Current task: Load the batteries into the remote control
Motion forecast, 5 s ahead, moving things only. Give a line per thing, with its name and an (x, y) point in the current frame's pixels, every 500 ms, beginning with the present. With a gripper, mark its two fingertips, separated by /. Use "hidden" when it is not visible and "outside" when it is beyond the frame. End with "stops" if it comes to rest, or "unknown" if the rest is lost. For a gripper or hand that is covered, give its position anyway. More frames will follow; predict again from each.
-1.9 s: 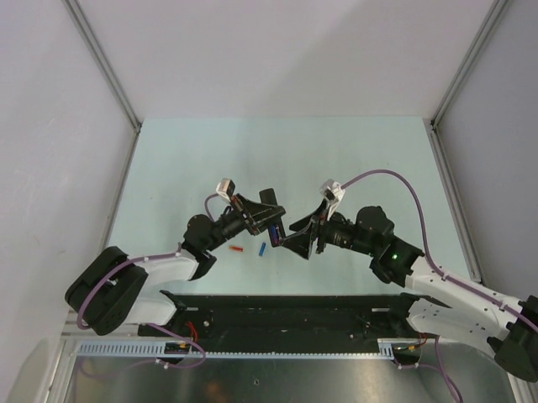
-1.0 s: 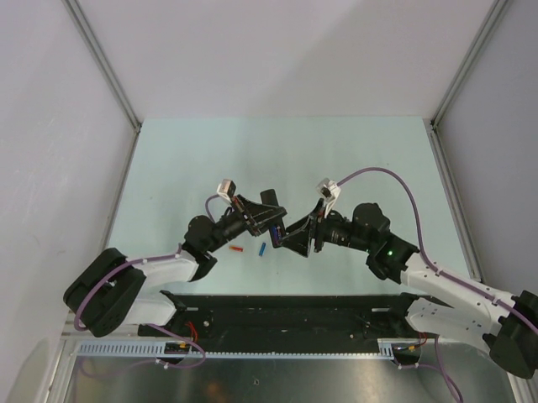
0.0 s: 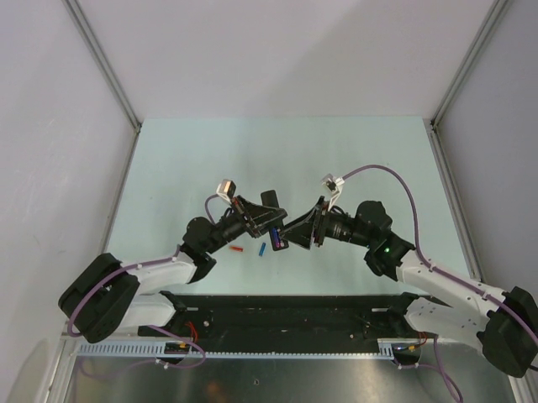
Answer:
black remote control: (274, 220) (274, 222) (275, 222) (274, 225) (274, 225) (274, 226) (274, 226) (273, 226) (271, 228) (261, 235) (255, 238)
purple battery: (279, 238) (279, 240) (280, 242) (279, 244) (279, 244) (279, 245) (279, 245) (278, 245) (277, 247) (268, 253) (264, 256)
robot's left gripper: (286, 212)/(285, 210) (286, 213)/(285, 212) (286, 214)/(286, 213) (285, 217)/(285, 216) (286, 217)/(285, 216) (285, 217)/(285, 216) (285, 218)/(285, 217) (284, 217)/(284, 216) (283, 220)/(283, 219) (267, 228)/(267, 228) (264, 228)/(264, 228)
robot's right gripper: (280, 232)/(284, 226) (279, 233)/(281, 230) (278, 237)/(284, 232) (276, 234)/(282, 231) (270, 238)/(275, 236) (271, 236)/(278, 234) (273, 236)/(279, 234) (272, 235)/(279, 233) (295, 213)/(308, 211) (325, 233)/(349, 235) (325, 231)/(348, 230)

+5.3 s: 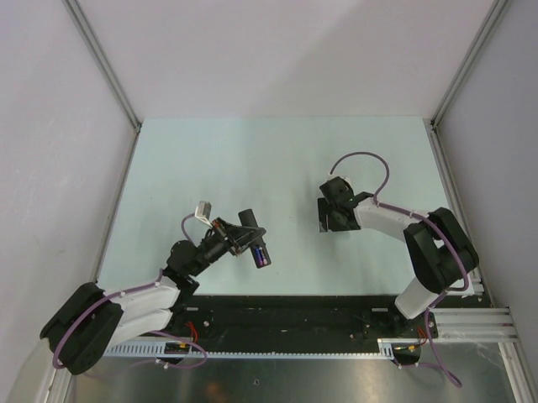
black remote control: (255, 238) (255, 239) (255, 239) (255, 240) (258, 237) (263, 230) (272, 224) (280, 228) (286, 236) stops
purple battery: (263, 256) (263, 257) (263, 257) (263, 257) (266, 254) (270, 248) (280, 240) hidden hidden hidden hidden
black battery cover: hidden hidden hidden hidden hidden (323, 231) (318, 239) (307, 247) (294, 252) stops
robot's left gripper: (264, 229)/(264, 228) (264, 230)/(264, 229) (264, 230)/(264, 230) (264, 230)/(264, 230) (265, 231)/(265, 230) (267, 230)/(267, 230) (280, 211)/(280, 210) (291, 224)/(291, 223) (297, 228)/(298, 228) stops
robot's right gripper: (326, 228)/(347, 227) (327, 227)/(345, 226) (328, 225)/(342, 225) (330, 226)/(340, 226) (330, 226)/(340, 226) (329, 234)/(338, 233) (315, 239)/(326, 235) (315, 256)/(325, 251) (300, 261)/(310, 256) (297, 260)/(306, 256) (296, 257)/(306, 253)

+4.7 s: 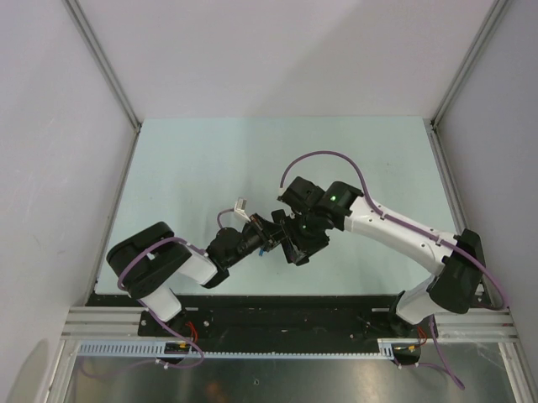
robot's left gripper: (295, 228)/(295, 228) (294, 228)/(295, 227) (295, 229)/(296, 228) (295, 228)/(295, 227) (295, 228)/(296, 227) (295, 229)/(296, 228) (293, 227)/(294, 227) (291, 226)/(292, 225) (289, 224)/(289, 223) (285, 221)/(285, 220) (284, 218)/(285, 217)
robot's right gripper: (296, 259)/(306, 255) (295, 256)/(304, 252) (292, 256)/(302, 253) (291, 256)/(301, 253) (291, 256)/(301, 253) (295, 253)/(295, 253) (297, 250)/(297, 250) (300, 244)/(300, 244) (291, 237)/(308, 233) (286, 238)/(306, 237) (276, 241)/(293, 239)

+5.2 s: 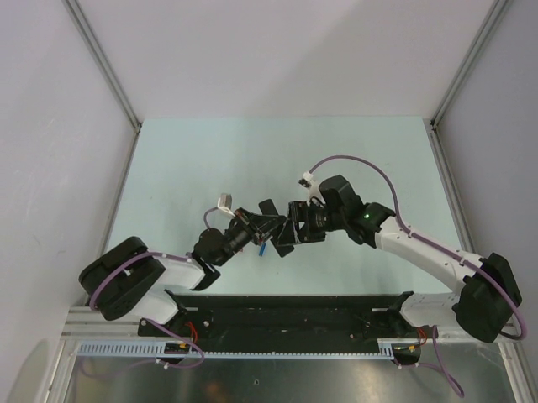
black remote control: (277, 228) (276, 227) (276, 228) (275, 228) (275, 229) (274, 230) (272, 225) (270, 229) (269, 203) (260, 206) (262, 207)
black battery cover: (283, 245) (283, 245) (283, 245) (282, 245) (279, 248) (278, 248) (277, 244) (275, 247) (272, 220) (259, 218) (259, 219)
robot's left gripper: (284, 217)/(284, 216) (284, 217)/(284, 216) (284, 217)/(284, 216) (284, 218)/(284, 217) (285, 220)/(285, 219) (286, 221)/(286, 220) (283, 217)/(283, 216) (282, 221)/(282, 220) (281, 189)/(282, 188) (254, 201)/(256, 202) (259, 202)/(261, 202)
robot's right gripper: (277, 243)/(292, 241) (280, 242)/(288, 242) (282, 241)/(286, 241) (281, 243)/(283, 243) (279, 245)/(280, 245) (278, 245)/(279, 245) (277, 238)/(278, 238) (276, 231)/(279, 233) (306, 225)/(315, 226) (333, 232)/(346, 232) (337, 230)/(352, 231)

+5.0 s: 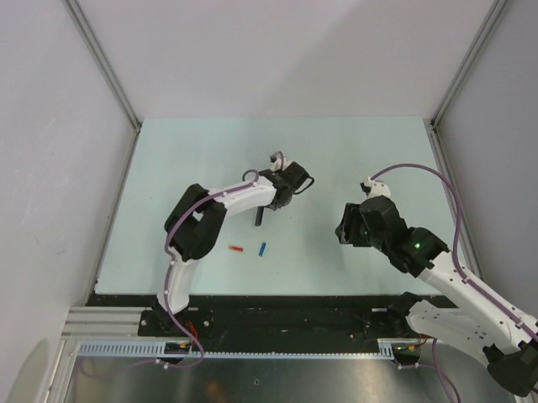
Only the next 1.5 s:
robot's left gripper: (258, 201)/(260, 201) (259, 205)/(267, 207) (250, 191)/(272, 195) (197, 210)/(225, 204)

